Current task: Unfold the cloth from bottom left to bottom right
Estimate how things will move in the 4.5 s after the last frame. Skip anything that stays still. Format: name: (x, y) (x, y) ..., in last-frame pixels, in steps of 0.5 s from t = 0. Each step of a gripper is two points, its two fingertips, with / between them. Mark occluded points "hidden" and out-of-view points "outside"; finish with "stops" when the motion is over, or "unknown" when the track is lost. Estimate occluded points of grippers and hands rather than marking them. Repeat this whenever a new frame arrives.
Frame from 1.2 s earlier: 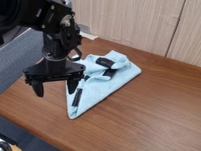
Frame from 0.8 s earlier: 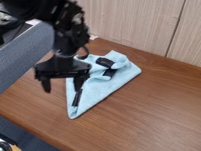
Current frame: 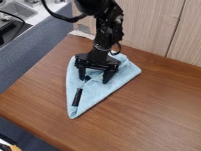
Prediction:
light blue cloth with black tape: (95, 80) (95, 81) (92, 81) (91, 82) (94, 95) (96, 102) stops
black robot gripper: (82, 80)/(105, 84) (90, 81)/(101, 84) (92, 77)/(98, 79) (103, 86)/(109, 88) (110, 114)/(116, 118) (109, 128)/(117, 131) (101, 129)/(120, 135) (92, 118)/(123, 127) (92, 114)/(123, 123) (92, 113)/(123, 122)

